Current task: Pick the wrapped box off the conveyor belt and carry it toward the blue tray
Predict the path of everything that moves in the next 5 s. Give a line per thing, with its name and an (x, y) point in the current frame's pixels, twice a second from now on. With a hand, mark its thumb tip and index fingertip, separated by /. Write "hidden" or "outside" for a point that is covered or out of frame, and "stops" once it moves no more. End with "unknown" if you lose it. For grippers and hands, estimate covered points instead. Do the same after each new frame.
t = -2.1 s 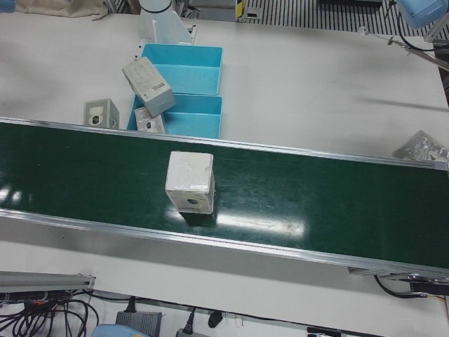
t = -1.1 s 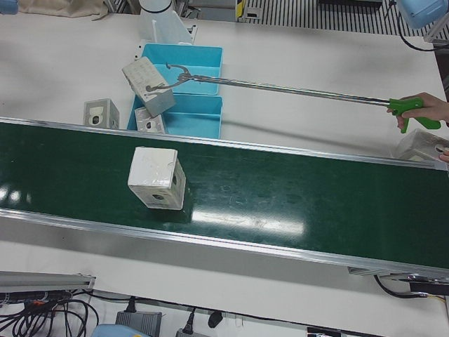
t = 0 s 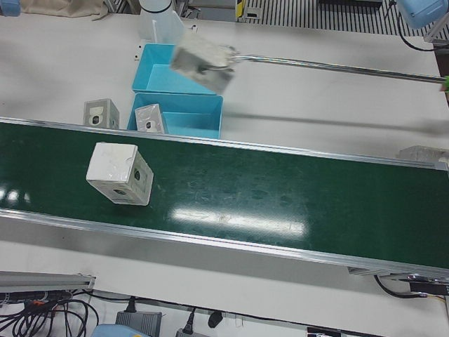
white wrapped box: (120, 174) (104, 172) (89, 170) (73, 168) (57, 167) (44, 164) (33, 161) (22, 159) (40, 115) (68, 75) (96, 62)
white wrapped box: (203, 62) (286, 81) (369, 101) (391, 118) (396, 135) (408, 142) (424, 143) (441, 144) (445, 145) stops
metal grabber tool with green handle: (344, 69) (383, 84) (423, 99) (426, 103) (420, 103) stops
five-fingered robot hand: outside outside outside outside outside outside outside (22, 123)/(21, 176) (31, 78)/(34, 133) (49, 36)/(56, 90) (79, 21)/(88, 72)

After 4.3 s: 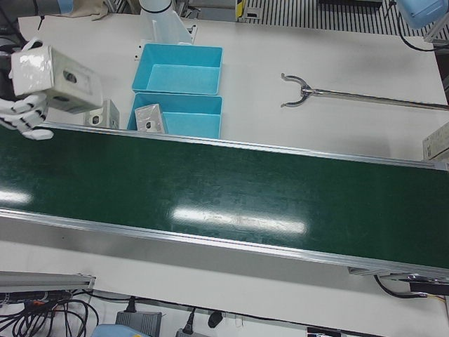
white wrapped box: (58, 80) (85, 67) (113, 54) (146, 62) (187, 104) (197, 114) stops
white wrapped box: hidden hidden hidden (431, 209) (418, 206) (402, 203) (385, 201) (368, 198) (349, 196) (330, 194) (311, 192)
five-fingered robot hand: (39, 41)/(45, 97) (68, 26)/(77, 78) (98, 12)/(109, 60) (115, 5)/(124, 52) (112, 8)/(113, 61) outside outside outside outside outside outside

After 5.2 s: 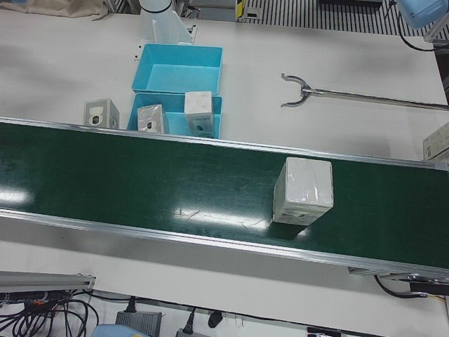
white wrapped box: (303, 191) (286, 189) (268, 187) (250, 185) (231, 183) (212, 181) (194, 179) (176, 177) (159, 175) (143, 173) (126, 171)

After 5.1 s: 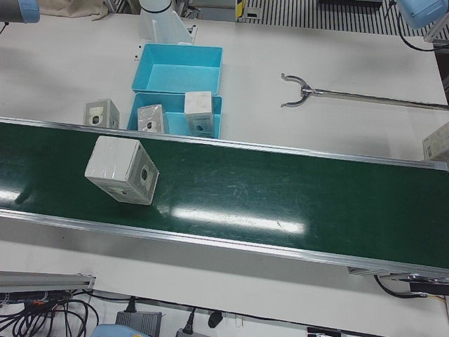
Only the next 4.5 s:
white wrapped box: (122, 171) (106, 169) (90, 167) (73, 164) (58, 162) (44, 160) (44, 136) (65, 78) (86, 20) (114, 8)
five-fingered robot hand: outside outside outside outside (27, 119)/(2, 169) (30, 121)/(9, 169) (38, 105)/(23, 149) (56, 58)/(51, 95) (74, 11)/(78, 40) (104, 0)/(119, 14)

